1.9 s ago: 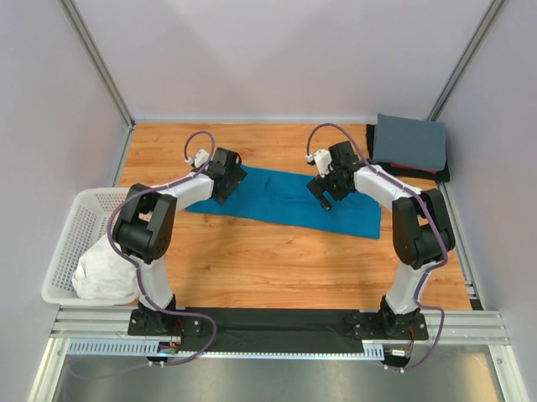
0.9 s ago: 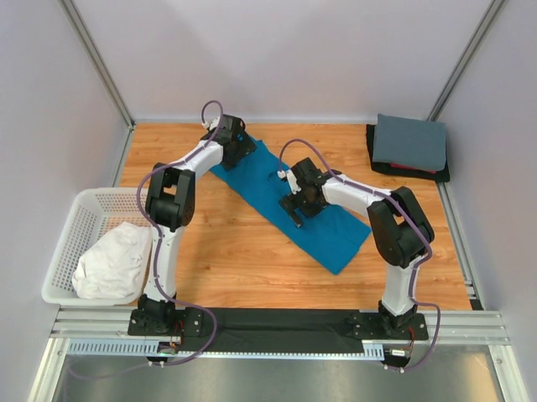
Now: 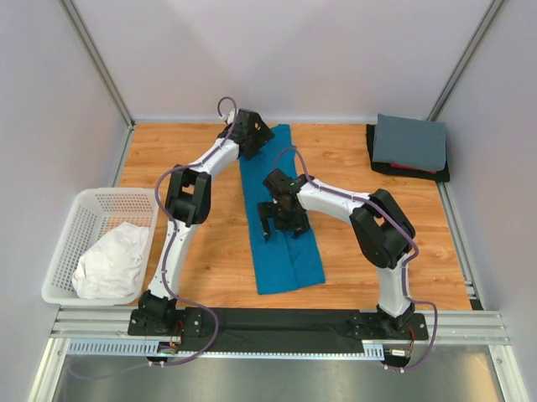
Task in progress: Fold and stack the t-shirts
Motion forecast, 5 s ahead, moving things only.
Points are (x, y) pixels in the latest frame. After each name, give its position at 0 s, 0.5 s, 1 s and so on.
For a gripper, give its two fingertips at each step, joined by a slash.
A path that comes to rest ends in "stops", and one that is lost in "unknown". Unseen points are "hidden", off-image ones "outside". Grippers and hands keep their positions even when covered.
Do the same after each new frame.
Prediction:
robot's left gripper: (257, 152)/(272, 137) (267, 151)/(282, 137) (253, 139)/(272, 129) (257, 178)/(277, 174) (271, 222)/(289, 223) (269, 235)/(284, 236) (262, 251)/(276, 252) (261, 254)/(276, 255) (258, 258)/(272, 259) stops
robot's right gripper: (267, 242)/(293, 238) (263, 244)/(290, 245) (289, 168)/(315, 179) (303, 134)/(323, 142) (299, 146)/(313, 151) (300, 146)/(311, 150) (302, 149)/(310, 152) (306, 153)/(306, 153) (309, 158)/(309, 158) (303, 157)/(303, 157) (288, 157)/(289, 157)

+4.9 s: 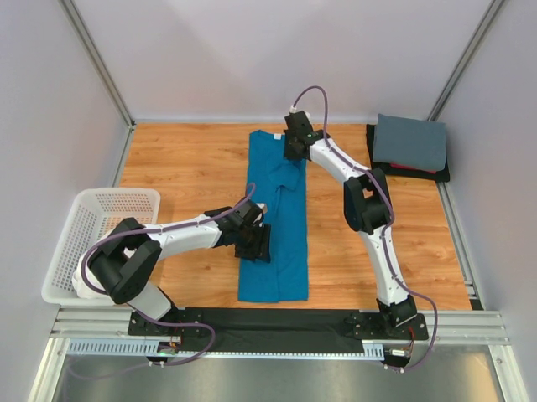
robot's left gripper: (255, 260)/(270, 261) (253, 258)/(268, 260) (258, 231)/(275, 233) (292, 177)/(308, 179) (287, 178)/(299, 180) (288, 180)/(299, 183) (290, 183)/(298, 184) (284, 190)/(291, 190) (288, 187)/(295, 186) (273, 178)/(284, 176) (244, 215)/(257, 212)
robot's right gripper: (290, 157)/(290, 157) (272, 153)/(282, 153) (306, 152)/(315, 154) (320, 164)/(327, 168) (310, 158)/(316, 162) (306, 157)/(309, 158) (302, 156)/(302, 156) (290, 152)/(290, 152) (284, 157)/(290, 159) (282, 135)/(305, 139) (303, 181)/(328, 186)

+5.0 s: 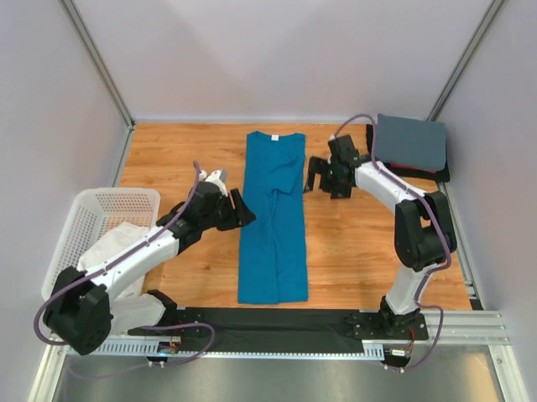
teal t-shirt: (274, 219) (274, 219) (274, 219) (274, 219) (274, 219) (274, 219) (274, 219) (273, 205) (273, 196) (274, 191) (274, 189)
robot's left gripper: (241, 220)/(255, 217) (230, 269)/(243, 264) (230, 290)/(241, 285) (230, 297)/(242, 293) (230, 300)/(242, 295) (239, 300)/(241, 300) (240, 293)/(240, 293) (236, 259)/(236, 259) (236, 232)/(236, 232) (243, 211)/(243, 211) (243, 203)/(243, 203)
robot's right gripper: (305, 192)/(330, 197) (315, 258)/(330, 265) (307, 289)/(323, 293) (301, 294)/(311, 296) (301, 297)/(307, 298) (304, 298)/(305, 298) (304, 295)/(304, 295) (297, 267)/(297, 267) (300, 230)/(300, 230) (300, 213)/(300, 213) (303, 202)/(303, 202)

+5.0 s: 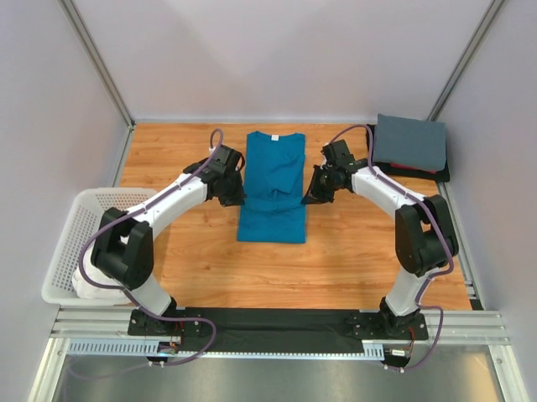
teal t-shirt: (274, 189) (274, 188) (274, 188) (274, 187) (274, 186) (274, 186) (274, 186) (274, 186) (274, 186) (275, 197) (275, 218)
robot's left gripper: (243, 203)/(243, 203) (243, 203)/(243, 203) (244, 198)/(244, 198) (244, 198)/(244, 198) (237, 193)/(254, 188) (230, 187)/(253, 180) (224, 236)/(243, 230) (230, 238)/(247, 233) (240, 230)/(250, 227) (247, 230)/(247, 230) (245, 264)/(245, 264)
robot's right gripper: (303, 203)/(303, 203) (301, 199)/(301, 199) (302, 199)/(302, 199) (303, 199)/(303, 199) (299, 187)/(309, 190) (301, 185)/(319, 191) (305, 228)/(320, 233) (301, 228)/(310, 231) (302, 233)/(305, 235) (303, 235)/(303, 235) (315, 265)/(315, 265)

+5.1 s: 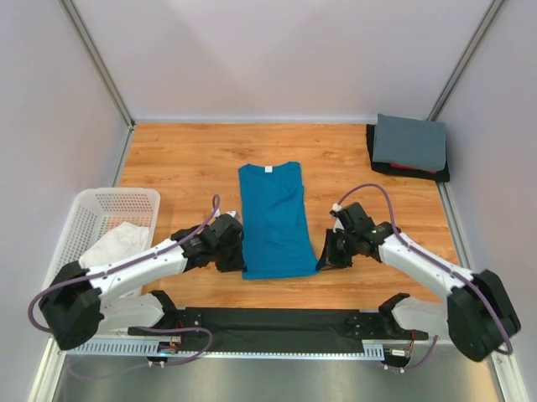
teal t-shirt: (275, 223) (272, 235) (269, 226) (270, 224) (270, 223) (272, 221) stops
robot's left gripper: (245, 268)/(245, 268) (235, 267)/(235, 267) (228, 235)/(228, 235) (231, 223)/(231, 223) (235, 214)/(235, 214) (221, 193)/(245, 182) (240, 186)/(252, 182) (251, 194)/(256, 192) (247, 194)/(257, 189) (231, 194)/(251, 192) (229, 229)/(249, 227)
robot's right gripper: (317, 269)/(317, 269) (323, 267)/(323, 267) (313, 230)/(313, 230) (313, 216)/(313, 216) (311, 204)/(311, 204) (303, 183)/(316, 188) (305, 185)/(310, 186) (296, 193)/(299, 194) (294, 190)/(297, 191) (299, 186)/(315, 190) (286, 214)/(299, 216)

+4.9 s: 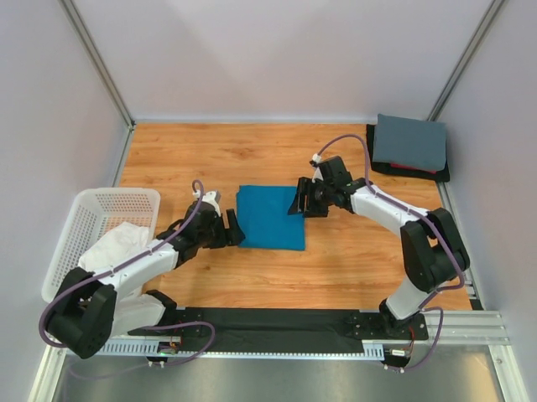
teal t-shirt: (270, 217) (270, 217) (270, 217) (270, 218) (269, 218) (262, 218) (290, 204) (329, 166) (349, 148) (367, 134) (388, 124)
robot's left gripper: (223, 238)/(244, 236) (241, 227)/(259, 226) (235, 241)/(246, 240) (230, 242)/(240, 241) (215, 236)/(238, 232) (204, 229)/(228, 225) (192, 224)/(218, 219) (192, 206)/(217, 200) (210, 179)/(233, 172) (216, 165)/(239, 158) (215, 155)/(237, 147)
robot's right gripper: (289, 213)/(302, 215) (288, 217)/(299, 219) (289, 219)/(300, 221) (295, 208)/(316, 212) (290, 214)/(307, 219) (287, 219)/(288, 219) (315, 194)/(315, 194) (350, 153)/(350, 153) (368, 131)/(368, 131) (378, 121)/(378, 121) (413, 109)/(413, 109)

